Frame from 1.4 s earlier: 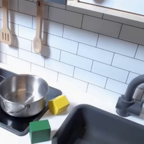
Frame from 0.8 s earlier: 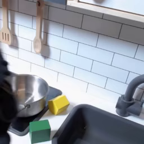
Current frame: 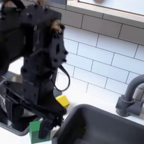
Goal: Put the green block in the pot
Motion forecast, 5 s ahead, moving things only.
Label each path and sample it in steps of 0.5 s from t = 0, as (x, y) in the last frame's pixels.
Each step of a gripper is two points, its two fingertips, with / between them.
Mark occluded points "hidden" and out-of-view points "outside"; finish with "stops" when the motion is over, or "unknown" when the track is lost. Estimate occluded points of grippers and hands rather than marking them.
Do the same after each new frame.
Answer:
gripper: (21, 120)/(46, 134) (19, 113)/(44, 124) (19, 113)/(43, 124) (19, 113)/(43, 124) (22, 112)/(45, 123) (33, 103)/(53, 113) (44, 81)/(65, 89) (59, 56)/(80, 62) (66, 32)/(88, 37) (66, 13)/(88, 17) (70, 1)/(93, 3)

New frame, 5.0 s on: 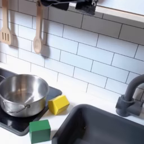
gripper: (70, 1)/(93, 3) outside outside outside outside outside outside outside outside (74, 2)/(97, 4) (65, 16)/(87, 20)

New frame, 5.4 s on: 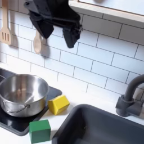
gripper: (55, 29)/(77, 36) (48, 47)/(69, 55) (38, 54)/(57, 64) (27, 54)/(43, 64) (22, 65)/(34, 77) (17, 78)/(27, 93) (12, 93)/(21, 110) (11, 103)/(19, 122) (15, 104)/(23, 123) (15, 104)/(23, 123) (15, 107)/(24, 126)

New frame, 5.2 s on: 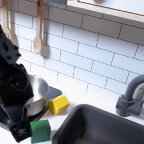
green block: (40, 132) (40, 132) (40, 132) (40, 132) (40, 132) (40, 132) (40, 135) (41, 136) (41, 136) (42, 125) (43, 113)
gripper: (18, 114)/(26, 132) (23, 120)/(32, 140) (29, 121)/(38, 139) (32, 121)/(42, 137) (34, 119)/(43, 135) (34, 120)/(44, 136) (37, 129)/outside (40, 133)/outside (42, 133)/(46, 141) (44, 122)/(49, 129) (45, 110)/(51, 117)

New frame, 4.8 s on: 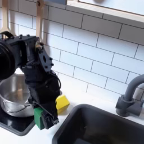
green block: (43, 117) (42, 106) (46, 97) (37, 86) (31, 79) (28, 84) (26, 92) (24, 98) (22, 99) stops
gripper: (46, 115)/(51, 122) (45, 104)/(53, 110) (47, 92)/(56, 99) (41, 82)/(50, 86) (30, 74)/(39, 77) (27, 84)/(36, 87) (27, 87)/(35, 91) (21, 86)/(36, 91) (20, 84)/(37, 90) (21, 76)/(38, 82) (27, 69)/(45, 75)

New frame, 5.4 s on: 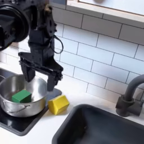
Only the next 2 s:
gripper: (35, 76)/(53, 83) (39, 91)/(57, 100) (29, 104)/(48, 115) (19, 116)/(40, 127) (18, 123)/(40, 133)

